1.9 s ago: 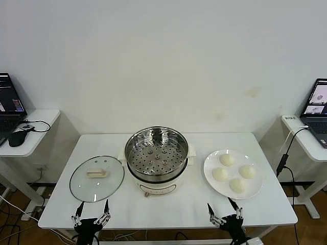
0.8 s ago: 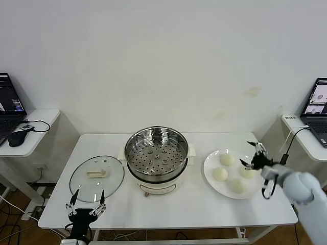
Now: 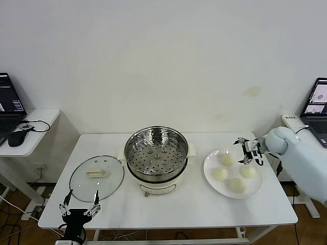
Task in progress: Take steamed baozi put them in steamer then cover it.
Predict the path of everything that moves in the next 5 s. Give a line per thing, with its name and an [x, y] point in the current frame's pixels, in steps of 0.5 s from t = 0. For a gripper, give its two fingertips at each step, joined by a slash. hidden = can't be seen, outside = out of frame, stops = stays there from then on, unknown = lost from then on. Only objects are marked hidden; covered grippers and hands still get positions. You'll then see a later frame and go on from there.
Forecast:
white baozi: [227, 159] [227, 159] [227, 159] [227, 158] [217, 142] [207, 126] [193, 124] [177, 131] [161, 137] [154, 140] [154, 141]
robot's left gripper: [72, 190]/[97, 190] [71, 191]/[95, 191] [70, 190]/[95, 191] [69, 190]/[94, 190] [69, 190]/[94, 190] [74, 189]/[98, 189] [73, 189]/[98, 188] [71, 188]/[95, 187] [70, 187]/[94, 186] stops
robot's right gripper: [234, 147]/[238, 164] [229, 151]/[234, 166] [226, 154]/[230, 168] [227, 153]/[230, 164] [228, 146]/[231, 156] [209, 120]/[212, 132] [172, 120]/[178, 132] [155, 138]/[164, 146] [151, 138]/[161, 145] [146, 137]/[160, 145] [160, 120]/[174, 133]

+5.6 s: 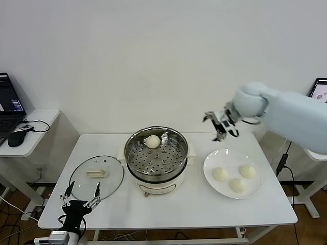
white baozi: [220, 174] [220, 174] [220, 174] [220, 174] [220, 174] [213, 160] [194, 136] [163, 133] [142, 148] [141, 152] [141, 153]
robot's right gripper: [209, 127]/[217, 145] [226, 150]/[231, 169] [225, 162]/[230, 179] [219, 166]/[224, 182] [218, 169]/[221, 180] [219, 155]/[222, 167] [198, 123]/[201, 137] [158, 129]/[159, 142] [141, 143]/[142, 156] [141, 145]/[141, 160] [153, 134]/[156, 152]

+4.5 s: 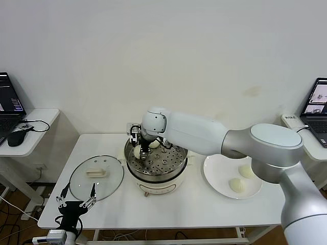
white baozi: [238, 185] [238, 185] [238, 185] [238, 185] [238, 185] [238, 185] [237, 184] [237, 176] [226, 152] [196, 134] [161, 146]
robot's left gripper: [69, 183]/[93, 183] [69, 182]/[93, 182] [73, 181]/[97, 182] [75, 183]/[99, 185] [74, 186]/[98, 187] [72, 187]/[96, 188] [72, 187]/[96, 188] [72, 186]/[96, 187] [73, 183]/[97, 185] [72, 183]/[96, 184] [69, 184]/[93, 184]
robot's right gripper: [141, 145]/[141, 160] [153, 134]/[156, 152] [195, 133]/[201, 152] [231, 154]/[238, 173] [240, 171]/[247, 189] [236, 175]/[241, 193] [236, 178]/[239, 193] [238, 175]/[241, 188] [228, 143]/[230, 156] [188, 122]/[192, 136] [158, 143]/[166, 155]

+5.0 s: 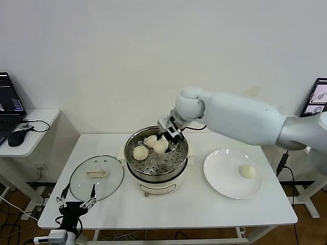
white baozi: [161, 146] [153, 159] [153, 161] [154, 162] stops
white baozi: [248, 171] [248, 171] [248, 171] [248, 171] [248, 171] [248, 171] [248, 171] [248, 171] [248, 171] [251, 167] [236, 145]
robot's right gripper: [158, 143]/[166, 155] [148, 156]/[160, 165] [147, 159]/[162, 168] [155, 141]/[171, 154] [205, 134]/[214, 152] [241, 150]/[247, 168] [248, 159]/[252, 176] [247, 163]/[250, 180] [248, 166]/[250, 179] [251, 165]/[253, 176] [241, 142]/[243, 154]

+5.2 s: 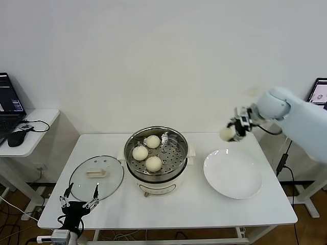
white baozi: [227, 134] [183, 131] [168, 146] [169, 150] stops
robot's left gripper: [72, 183]/[96, 185] [69, 182]/[94, 183] [68, 182]/[92, 183] [69, 181]/[93, 182] [68, 181]/[92, 182] [68, 180]/[92, 181] [68, 181]/[93, 182] [62, 176]/[87, 179] [75, 168]/[89, 179] [90, 166]/[96, 179] [92, 162]/[96, 175]
robot's right gripper: [227, 129]/[228, 142] [185, 126]/[186, 139] [169, 141]/[171, 154] [170, 145]/[171, 157] [171, 140]/[172, 157] [173, 128]/[170, 146] [187, 124]/[175, 139] [227, 132]/[208, 140] [278, 155]/[252, 157] [297, 171]/[269, 170] [299, 178]/[271, 176]

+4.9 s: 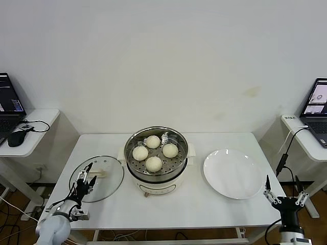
glass lid with cream handle: [97, 179] [97, 179] [97, 179] [97, 178] [95, 178] [87, 174] [72, 163] [92, 155] [121, 152] [136, 149] [150, 149]
robot's left gripper: [92, 163]/[96, 176] [92, 159]/[95, 172] [91, 154]/[94, 167] [93, 157]/[95, 166] [95, 161]/[95, 163] [87, 158]/[88, 159] [65, 147]/[66, 148] [84, 133]/[85, 134] [117, 130]/[118, 132] [132, 127]/[132, 128] [147, 127]/[147, 128]
robot's right gripper: [298, 177]/[271, 175] [299, 183]/[271, 180] [295, 185]/[268, 183] [293, 186]/[266, 184] [291, 186]/[265, 184] [287, 186]/[261, 184] [280, 185]/[255, 185] [266, 187]/[243, 188] [249, 189]/[228, 192] [241, 191]/[220, 196] [242, 192]/[222, 196]

